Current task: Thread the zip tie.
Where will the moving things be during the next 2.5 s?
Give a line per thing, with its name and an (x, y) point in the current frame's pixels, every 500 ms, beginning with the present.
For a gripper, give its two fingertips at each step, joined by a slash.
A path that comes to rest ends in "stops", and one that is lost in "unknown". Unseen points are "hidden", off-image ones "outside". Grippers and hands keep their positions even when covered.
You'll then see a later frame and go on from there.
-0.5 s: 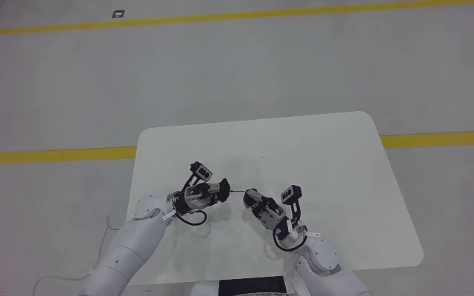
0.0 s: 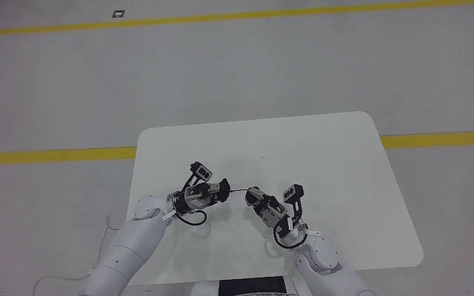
robot's right gripper: (248, 188)/(248, 188) (250, 188)/(250, 188) (252, 187)/(252, 188) (262, 182)/(261, 182) (267, 178)/(259, 186) (280, 175)/(255, 196)

